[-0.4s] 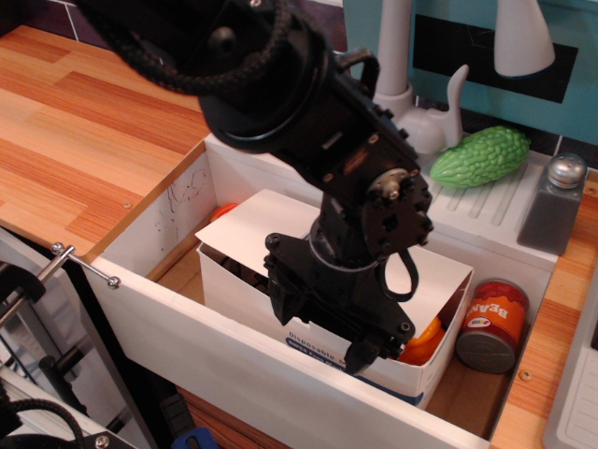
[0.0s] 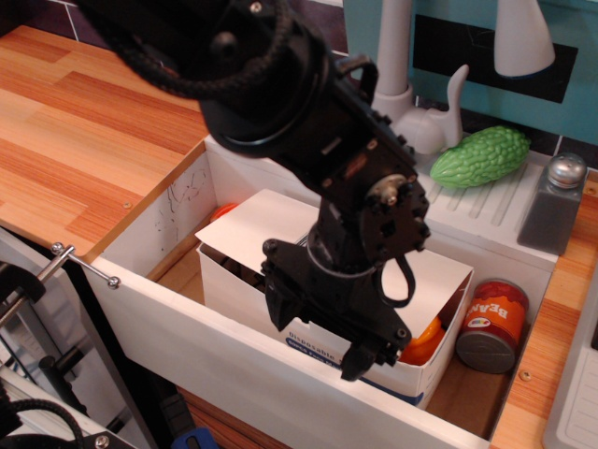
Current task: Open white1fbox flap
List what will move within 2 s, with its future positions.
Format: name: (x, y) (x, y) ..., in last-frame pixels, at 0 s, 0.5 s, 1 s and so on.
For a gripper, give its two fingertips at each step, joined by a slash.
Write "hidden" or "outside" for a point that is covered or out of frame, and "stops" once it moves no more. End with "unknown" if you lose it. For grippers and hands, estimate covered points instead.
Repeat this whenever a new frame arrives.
white cardboard mask box: (329, 296) (330, 294) (334, 288) (335, 287) (336, 281)
white box flap: (333, 263) (333, 257) (335, 230) (342, 204) (351, 187)
orange toy pumpkin: (407, 332) (408, 328) (413, 306) stops
black robot gripper: (279, 330)/(348, 379) (290, 323)/(357, 367) (307, 293)/(374, 327) (317, 250)/(375, 295) (311, 213)/(364, 262)

